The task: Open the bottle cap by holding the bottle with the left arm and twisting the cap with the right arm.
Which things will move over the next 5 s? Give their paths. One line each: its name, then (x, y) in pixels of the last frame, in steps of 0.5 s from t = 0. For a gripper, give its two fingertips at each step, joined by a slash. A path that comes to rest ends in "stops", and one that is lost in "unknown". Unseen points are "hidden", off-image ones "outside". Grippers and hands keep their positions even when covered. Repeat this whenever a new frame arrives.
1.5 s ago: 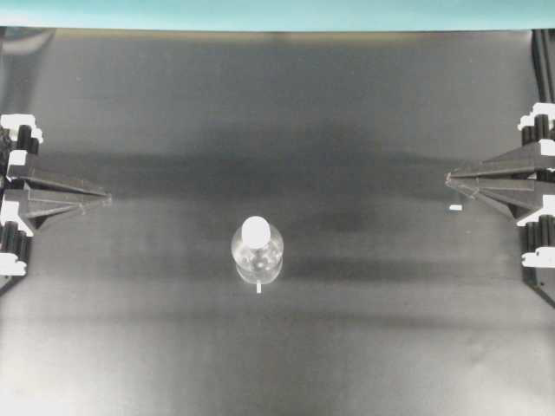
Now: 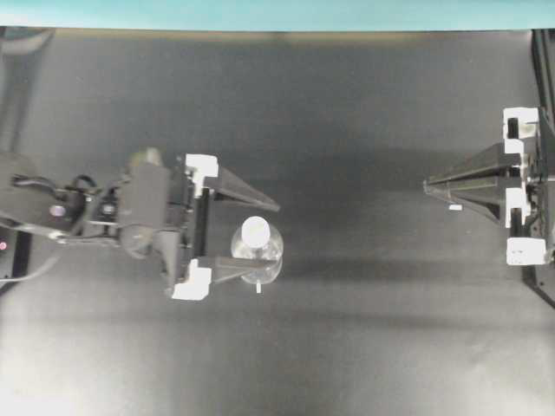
robot's left gripper: (284, 194)/(279, 262) (294, 218)/(291, 278) (288, 231)/(285, 286) (288, 237)/(285, 283) (288, 238)/(285, 285) (287, 243)/(283, 289) stops
robot's right gripper: (433, 192)/(433, 183) (434, 193)/(434, 185) (435, 196)/(435, 188) (418, 214)/(418, 206) (339, 227)/(342, 216) (239, 244)/(287, 198) (238, 252)/(284, 211) (245, 245)/(270, 223) (249, 254)/(262, 224) (261, 256)/(250, 225) (268, 257)/(253, 227)

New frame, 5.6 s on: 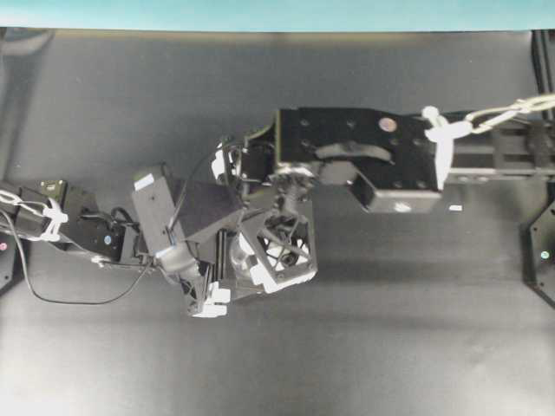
robot's right gripper: (269, 269)/(246, 210) (231, 257)/(266, 197) (230, 264)/(273, 215) (235, 266)/(275, 220) (246, 249)/(266, 223) (257, 261)/(262, 229) (274, 259)/(256, 231) (280, 260)/(259, 233) (270, 264)/(249, 234) (270, 274)/(244, 211) (300, 266)/(289, 195)

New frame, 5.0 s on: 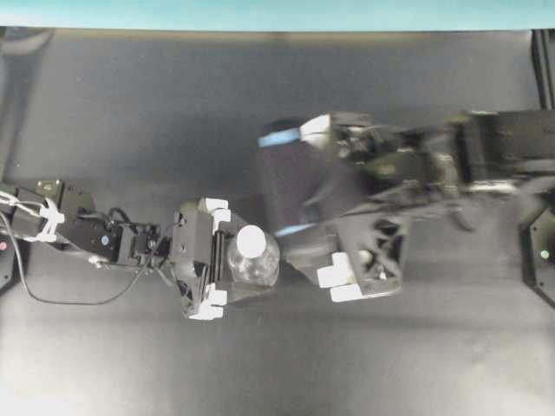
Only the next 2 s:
robot's right gripper: (300, 266)/(288, 194) (343, 260)/(342, 191) (400, 256)/(397, 188) (440, 251)/(433, 185) (470, 251)/(461, 186)

